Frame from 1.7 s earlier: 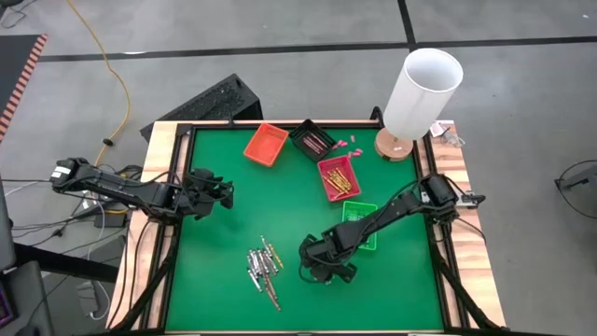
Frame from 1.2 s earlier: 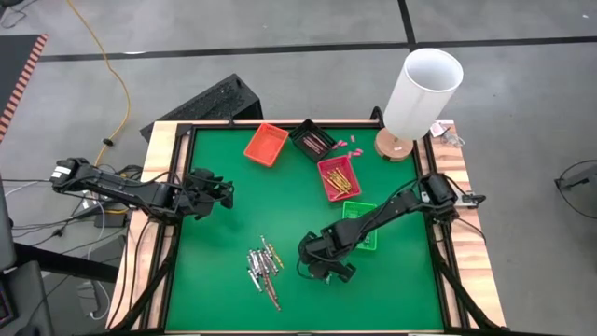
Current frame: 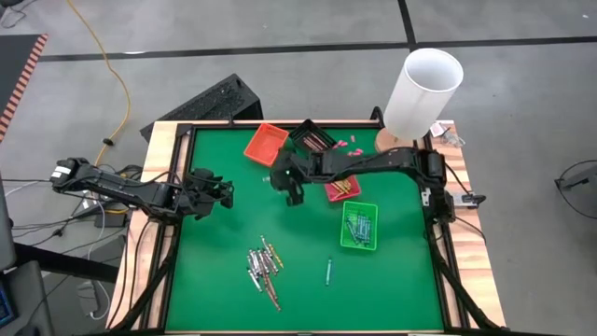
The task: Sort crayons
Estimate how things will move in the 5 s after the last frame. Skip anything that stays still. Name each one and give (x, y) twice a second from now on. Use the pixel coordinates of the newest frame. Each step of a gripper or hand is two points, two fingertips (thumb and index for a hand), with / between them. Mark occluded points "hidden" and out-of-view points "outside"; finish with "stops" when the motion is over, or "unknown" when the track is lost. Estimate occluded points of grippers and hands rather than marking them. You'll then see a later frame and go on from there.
silver crayon: (274, 179) (271, 151) (274, 130) (275, 125) (270, 131) hidden hidden hidden hidden (265, 142) (267, 146)
human hand: outside outside outside outside (303, 333)/(292, 318) (301, 331)/(286, 318) (302, 328)/(287, 316) (300, 325)/(285, 312) (298, 322)/(283, 309) stops
robot's right gripper: (275, 178)/(275, 178) (271, 149)/(271, 149) (272, 127)/(272, 126) (272, 121)/(272, 121) (270, 129)/(270, 129) (274, 142)/(274, 142) (275, 143)/(275, 143) (274, 140)/(274, 140) (270, 135)/(270, 135) (268, 133)/(268, 133) (272, 142)/(272, 142)

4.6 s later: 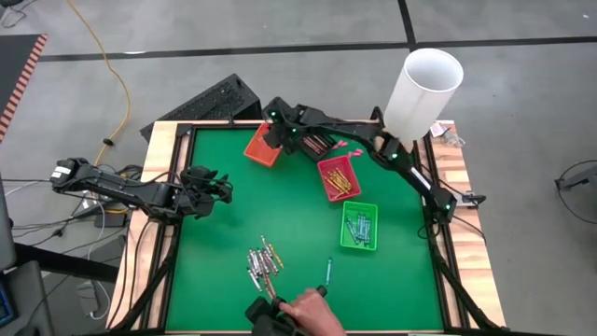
robot's right gripper: (268, 135)/(268, 135) (272, 143)/(272, 143) (273, 147)/(273, 147) (273, 148)/(272, 147) (270, 147)/(267, 145) (269, 137)/(267, 134) (291, 158)/(288, 154) (323, 219)/(320, 216) (334, 236)/(332, 232) (332, 263)/(329, 259) (338, 271)/(334, 268)

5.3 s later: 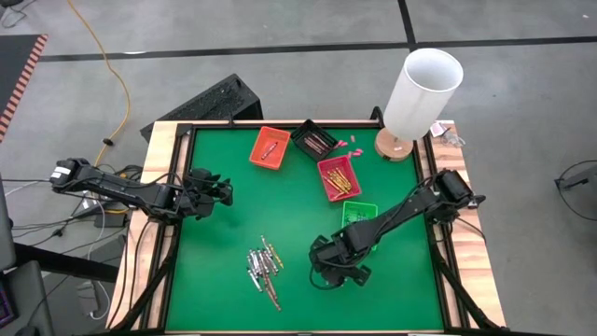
robot's right gripper: (336, 272)/(332, 269) (334, 276)/(330, 274) (332, 274)/(327, 273) (332, 272)/(328, 271) (334, 267)/(333, 267) (327, 268)/(327, 267) (317, 254)/(317, 254) (311, 228)/(311, 228) (321, 196)/(321, 196) (347, 202)/(347, 202) (367, 219)/(367, 219)

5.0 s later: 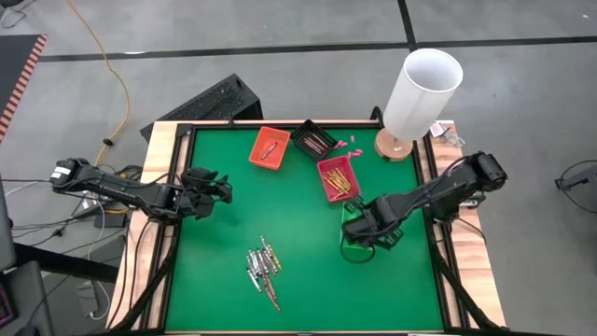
robot's left gripper: (220, 172)/(229, 175) (219, 170)/(228, 174) (219, 170)/(228, 173) (219, 170)/(228, 173) (219, 170)/(228, 173) (219, 170)/(228, 173) (221, 172)/(229, 175) (221, 172)/(230, 176) (224, 176)/(232, 179) (230, 181)/(237, 184) (232, 183)/(239, 185)
robot's right gripper: (367, 219)/(367, 219) (369, 221)/(369, 221) (361, 225)/(361, 225) (364, 224)/(364, 224) (360, 224)/(360, 224) (363, 228)/(359, 225) (346, 220)/(343, 215) (295, 209)/(296, 203) (274, 228)/(276, 223) (272, 242)/(275, 238) (275, 248)/(278, 243)

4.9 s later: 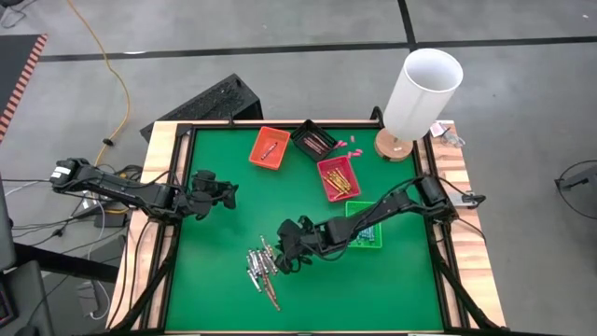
robot's right gripper: (276, 247)/(278, 242) (272, 242)/(274, 238) (269, 246)/(271, 241) (273, 259)/(276, 254) (274, 254)/(276, 250) (274, 253)/(277, 249) (271, 256)/(273, 251) (274, 252)/(277, 247) stops

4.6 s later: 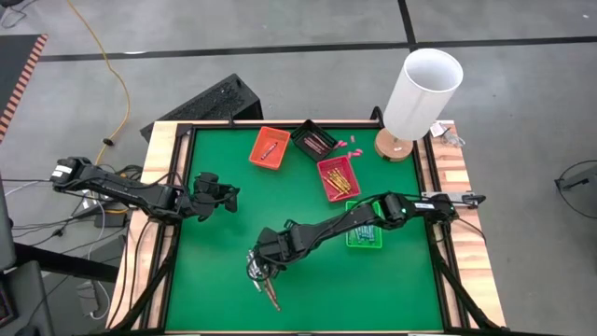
gold crayon: hidden hidden hidden hidden hidden hidden (354, 140) (346, 157) (339, 172) (339, 176) (338, 179)
robot's right gripper: (272, 252)/(275, 247) (278, 250)/(279, 248) (279, 249)/(279, 249) (287, 224)/(287, 224) (321, 159)/(321, 159) (338, 148)/(338, 148) (355, 144)/(355, 144) (345, 166)/(345, 166) (337, 176)/(337, 176) stops

